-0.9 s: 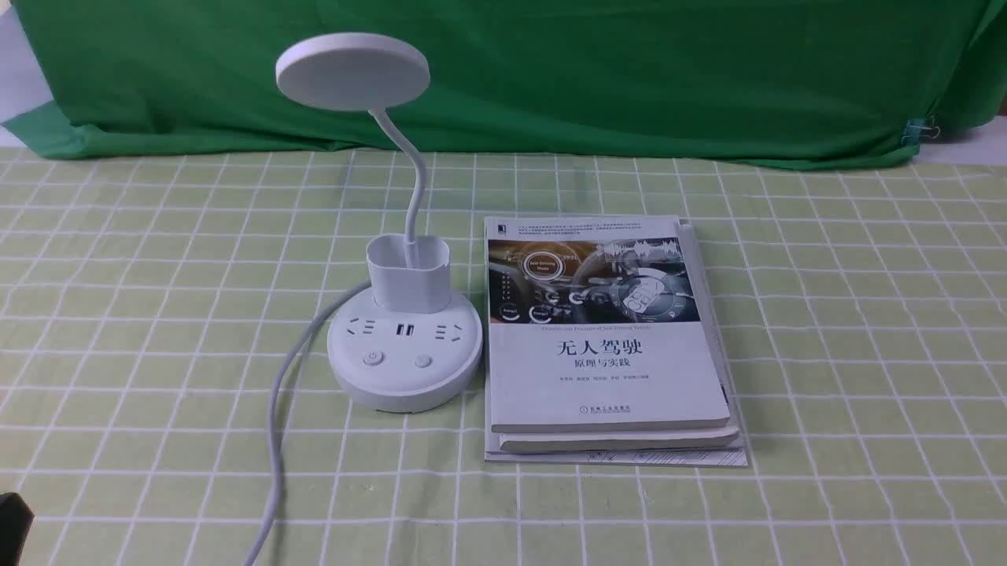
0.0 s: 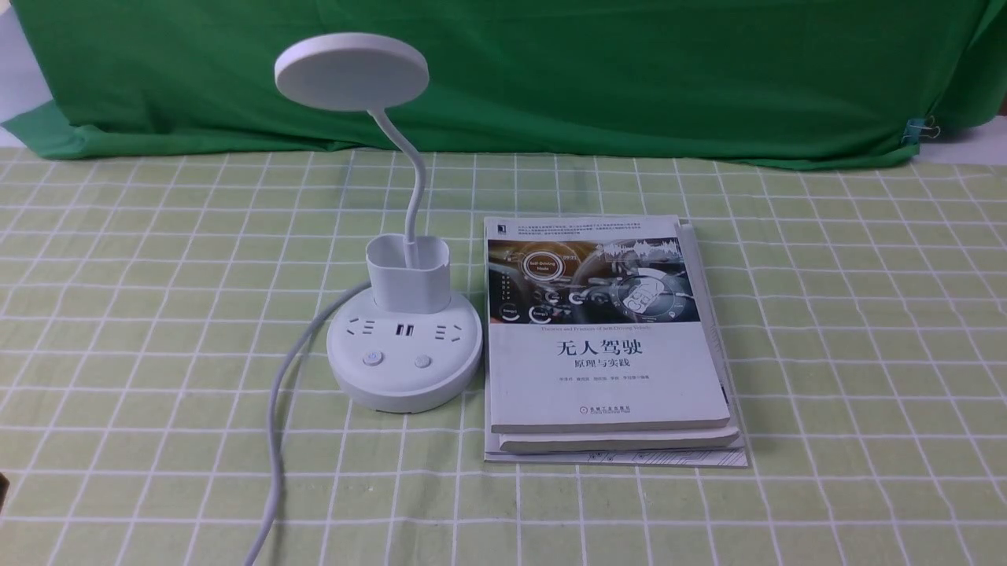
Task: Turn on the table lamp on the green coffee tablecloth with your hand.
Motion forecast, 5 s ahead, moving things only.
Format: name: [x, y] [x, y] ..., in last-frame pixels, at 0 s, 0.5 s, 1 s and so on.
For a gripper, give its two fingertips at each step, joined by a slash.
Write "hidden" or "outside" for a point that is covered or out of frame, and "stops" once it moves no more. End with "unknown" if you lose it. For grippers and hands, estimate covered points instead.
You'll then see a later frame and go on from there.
robot's left gripper: outside outside outside [115, 359]/[116, 358] [304, 449]/[305, 449] [401, 353]/[401, 353] [432, 347]/[432, 347] [429, 356]/[429, 357] [438, 365]/[438, 365] [444, 357]/[444, 357] [429, 340]/[429, 340]

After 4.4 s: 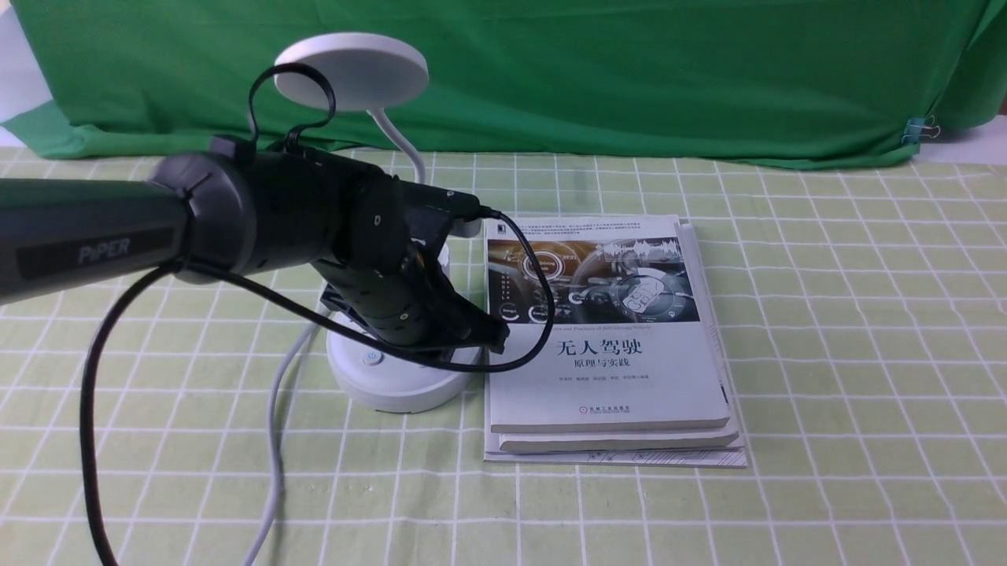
robot's left gripper: [445, 358]/[445, 358] [427, 344]/[428, 344] [427, 341]/[428, 341] [427, 349]/[427, 349] [426, 361]/[426, 361] [430, 369]/[430, 370] [415, 354]/[415, 355] [319, 411]/[319, 411] [141, 492]/[141, 492] [2, 521]/[4, 522] outside

